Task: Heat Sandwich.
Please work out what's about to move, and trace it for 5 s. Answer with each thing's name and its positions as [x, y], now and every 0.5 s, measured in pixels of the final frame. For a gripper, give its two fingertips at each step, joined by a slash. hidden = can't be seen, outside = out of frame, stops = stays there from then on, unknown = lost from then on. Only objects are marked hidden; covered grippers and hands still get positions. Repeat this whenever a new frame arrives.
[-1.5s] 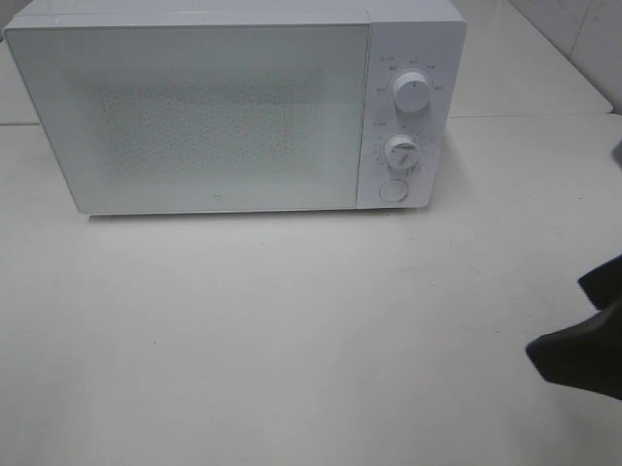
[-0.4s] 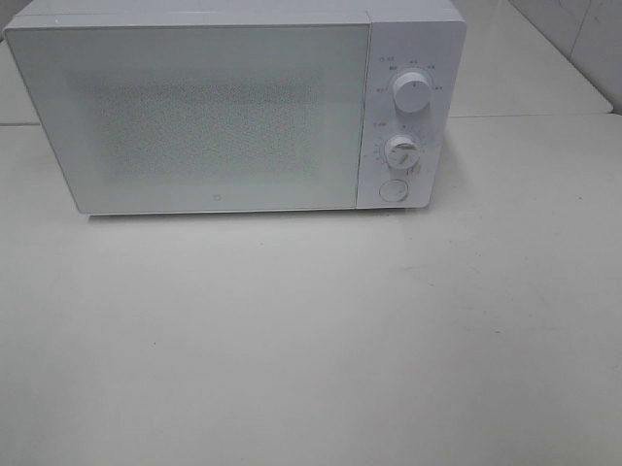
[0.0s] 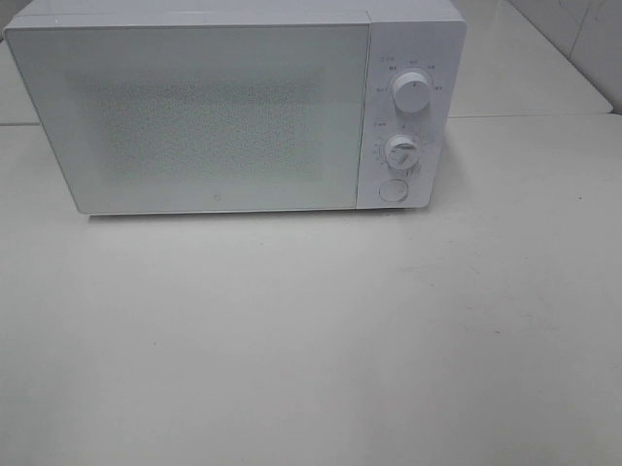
black robot gripper: outside outside outside outside outside outside outside [505, 170]/[515, 168] [468, 190]/[477, 189] [431, 210]/[439, 209] [418, 216]/[425, 218]

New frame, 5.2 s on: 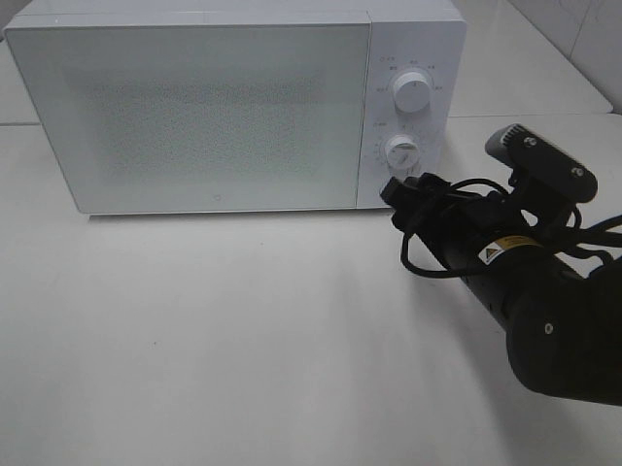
white microwave door: [200, 119] [200, 119] [200, 119] [200, 119] [200, 119] [200, 119] [200, 119] [200, 119] [183, 167] [128, 208] [117, 216]
black robot gripper: [420, 216]/[427, 218] [419, 216]/[424, 221] [419, 217]/[421, 223] [415, 210]/[415, 218] [405, 195]/[405, 203] [399, 190]/[399, 198] [395, 188]/[395, 196] [393, 186]/[393, 194] stops

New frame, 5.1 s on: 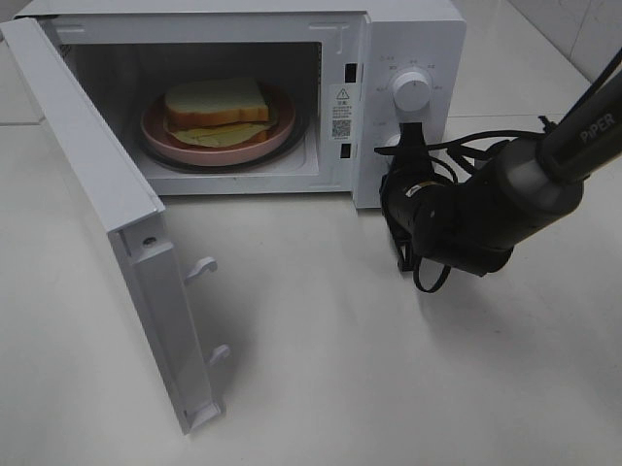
black robot gripper: [392, 183]/[392, 191] [392, 182]/[392, 189] [402, 199]/[403, 206] [406, 219]/[407, 227] [402, 244]/[401, 254] [408, 256]/[397, 280] [432, 234]/[407, 270] [475, 209]/[458, 260] [520, 194]/[505, 255] [499, 191]/[485, 275] [466, 175]/[455, 258]

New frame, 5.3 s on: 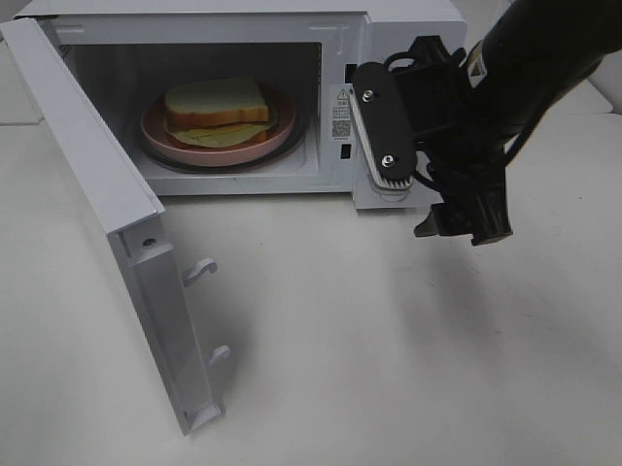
pink plate with sandwich: [218, 123] [218, 123] [218, 123] [218, 123] [218, 123] [218, 123] [219, 123] [236, 127] [233, 138] [231, 148] [229, 144]
black robot gripper: [424, 155]/[414, 232] [337, 141]/[331, 212] [288, 131]/[283, 196] [260, 127]/[256, 188] [239, 122]/[236, 178] [243, 125]/[241, 172] [244, 139]/[244, 167] [254, 145]/[255, 159] [257, 153]/[259, 166] [262, 160]/[266, 173] [271, 158]/[275, 171]

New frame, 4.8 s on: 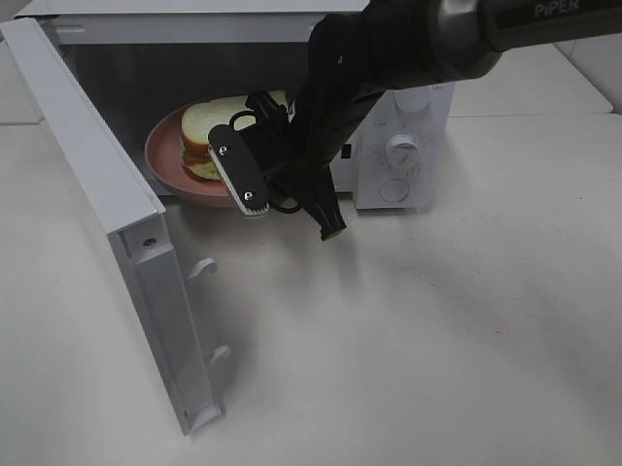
pink plate with sandwich: [231, 151] [232, 143] [251, 146] [286, 154] [326, 164] [366, 175] [412, 184] [475, 183] [549, 182] [607, 204] [620, 225]
black robot gripper: [268, 164]/[272, 177] [279, 157]/[283, 170] [304, 163]/[308, 176] [347, 175]/[350, 187] [394, 190]/[398, 203] [442, 207]/[446, 221] [491, 222]/[495, 236] [536, 219]/[540, 234] [577, 218]/[578, 233] [605, 238]/[604, 252] outside

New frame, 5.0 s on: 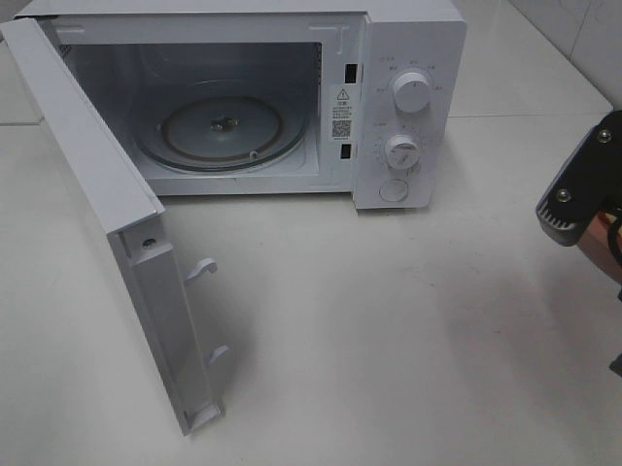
pink plate with sandwich: [620, 225] [620, 241] [620, 259] [620, 283] [614, 302] [609, 311] [605, 317] stops
black robot gripper: outside outside [615, 276]/[611, 288] [588, 295]/[584, 308] [560, 314]/[556, 326] [552, 322]/[548, 334] [548, 326]/[541, 342] [558, 311]/[529, 352] [569, 305]/[529, 355] [579, 313]/[558, 334] [588, 326]/[598, 301]

